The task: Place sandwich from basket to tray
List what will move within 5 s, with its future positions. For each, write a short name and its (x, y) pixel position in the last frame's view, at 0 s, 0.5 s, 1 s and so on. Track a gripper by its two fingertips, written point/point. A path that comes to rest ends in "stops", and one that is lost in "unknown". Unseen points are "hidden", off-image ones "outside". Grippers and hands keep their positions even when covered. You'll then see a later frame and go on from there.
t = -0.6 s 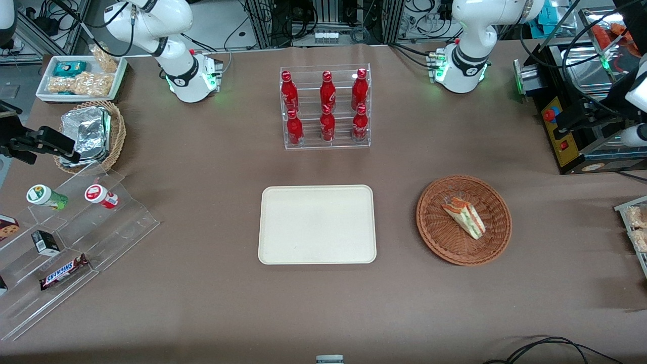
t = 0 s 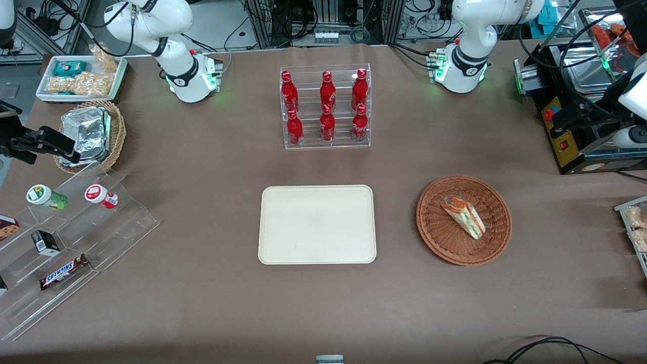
wrapped triangular sandwich: (464, 216) (464, 216) (464, 216) (464, 216) (464, 216) hidden hidden hidden (321, 223) stops
gripper: (553, 135)/(597, 134) (527, 154)/(565, 153) (474, 197)/(503, 189) (469, 215)/(481, 192) (465, 225)/(473, 201) (461, 216)/(467, 205) (459, 212)/(466, 208) (389, 218)/(394, 216) (321, 214)/(326, 213) (318, 215)/(322, 214) (307, 215)/(324, 213)

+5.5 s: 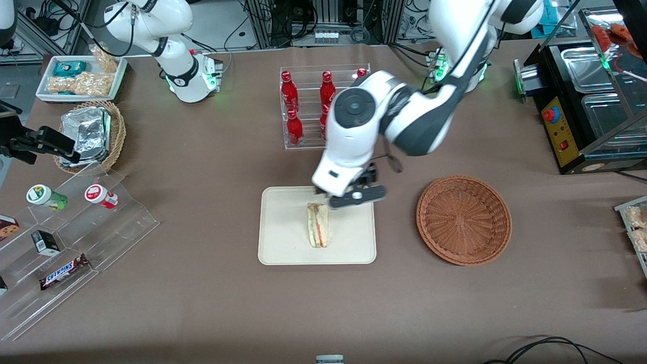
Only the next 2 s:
gripper: (326, 196)/(359, 189) (390, 191)/(423, 180) (481, 164)/(518, 159) (569, 152)/(611, 147) (571, 151)/(611, 146)

